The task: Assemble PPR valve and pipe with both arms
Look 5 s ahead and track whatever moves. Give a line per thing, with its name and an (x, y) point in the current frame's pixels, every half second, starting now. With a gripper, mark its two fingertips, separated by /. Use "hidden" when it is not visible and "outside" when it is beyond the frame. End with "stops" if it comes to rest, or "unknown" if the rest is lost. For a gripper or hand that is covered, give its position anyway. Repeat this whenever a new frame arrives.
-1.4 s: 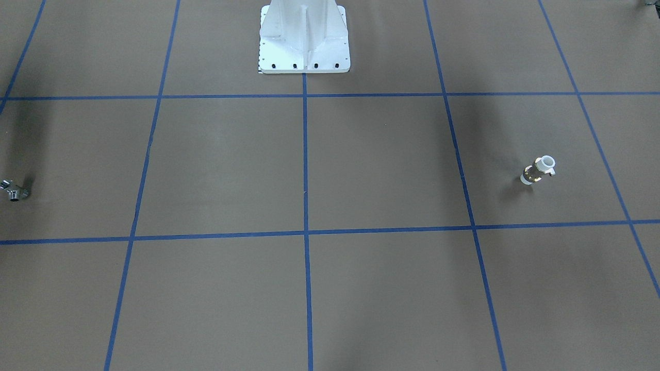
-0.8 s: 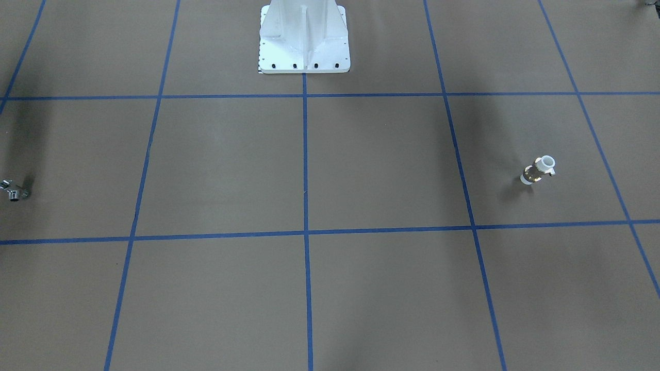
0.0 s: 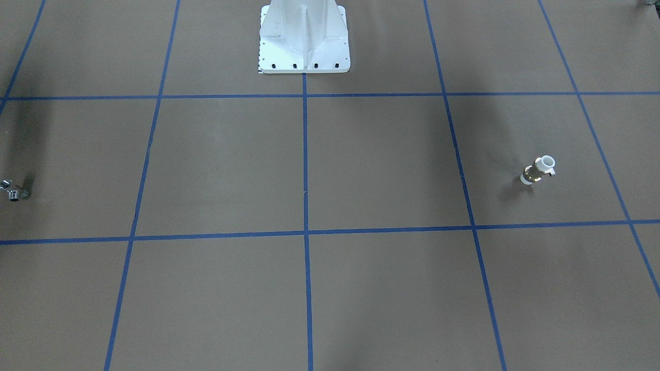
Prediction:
white and brass PPR valve: (537, 171) (537, 171) (537, 171) (537, 171) (537, 171) (537, 171) (537, 171) (537, 170) (519, 170) (484, 171) hidden
robot's left gripper: outside outside/(637, 139) (596, 151)/(558, 152) (565, 157)/(529, 158) (561, 159)/(525, 160) (558, 168)/(525, 169) (555, 169)/(525, 170) (549, 170)/(531, 170) (546, 165)/(528, 165) (501, 167)/(481, 168) (392, 171)/(371, 172)

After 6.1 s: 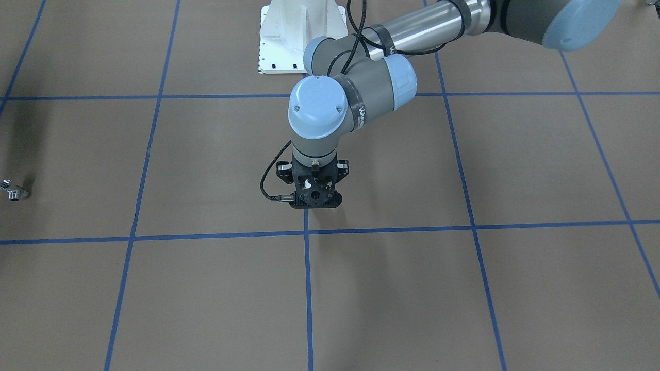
robot's left gripper: (321, 185)/(302, 185) (318, 185)/(300, 185) (316, 186)/(297, 186) (314, 184)/(296, 184) (316, 185)/(298, 185) (318, 184)/(293, 184) (321, 182)/(283, 180) (337, 181)/(295, 178) (383, 172)/(338, 166) (390, 171)/(344, 165) (390, 171)/(344, 165)
robot's right gripper: outside outside outside outside outside outside outside outside (10, 183)/outside (32, 188)/outside (42, 189)/(10, 200)

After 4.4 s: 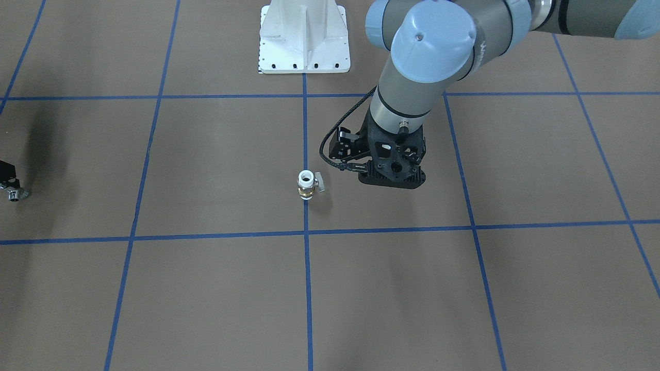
chrome pipe fitting: (13, 191) (13, 191) (13, 191) (13, 191) (13, 191) (13, 191) (13, 191) (12, 192) (55, 193) (109, 195) (147, 197)
robot's left gripper: (390, 171)/(344, 165) (390, 171)/(344, 165) (390, 171)/(344, 165) (390, 171)/(344, 165) (390, 171)/(344, 165) (390, 172)/(345, 166) (390, 172)/(345, 166) (391, 173)/(345, 167) (404, 174)/(360, 168) (468, 189)/(424, 180) (519, 199)/(476, 188)
robot's right gripper: (30, 187)/outside (42, 189)/(9, 200) (39, 190)/(16, 197) (38, 190)/(17, 196) (36, 190)/(18, 195) (36, 190)/(19, 195) (36, 190)/(21, 194) (32, 191)/(21, 195) (25, 195)/(13, 198) (74, 209)/(60, 211) (193, 189)/(180, 190)

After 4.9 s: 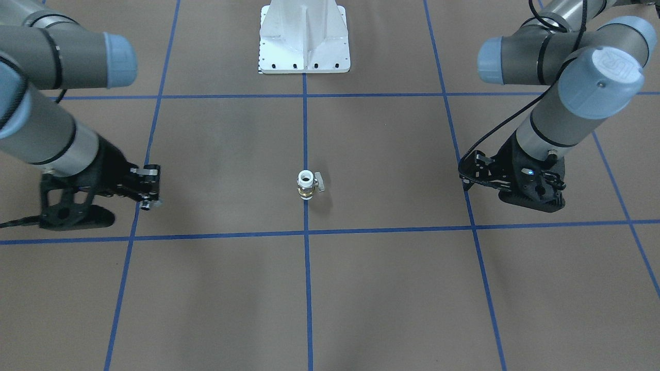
robot's left gripper: (510, 198)/(466, 187) (540, 200)/(497, 189) (558, 198)/(516, 187) stops
robot's right gripper: (158, 198)/(144, 199) (259, 164)/(246, 164) (300, 155)/(287, 154) (319, 164)/(307, 163) (322, 173)/(309, 172) (319, 176)/(307, 176) (321, 175)/(309, 174) (321, 176)/(309, 175) (318, 178)/(306, 177) stops

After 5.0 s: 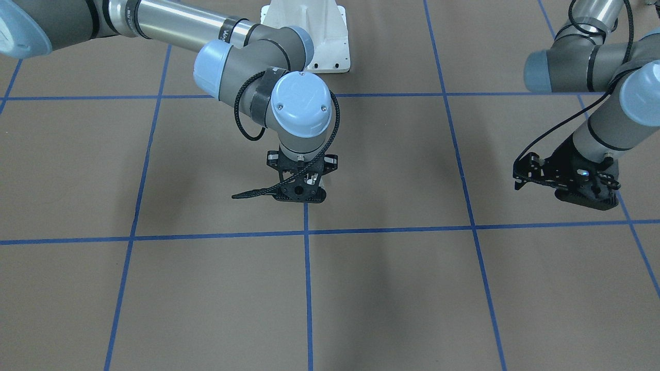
robot's left gripper: (560, 198)/(518, 187) (560, 198)/(518, 188) (560, 198)/(518, 188) (559, 198)/(517, 188) (559, 198)/(517, 188) (559, 199)/(518, 188) (596, 199)/(552, 186) outside/(635, 173) outside/(653, 170) outside/(657, 163) outside
robot's right gripper: (316, 180)/(304, 179) (318, 179)/(306, 178) (318, 180)/(306, 179) (319, 181)/(307, 180) (322, 181)/(301, 180) (333, 182)/(292, 178) (264, 183)/(217, 180) (63, 196)/(8, 201) outside outside outside

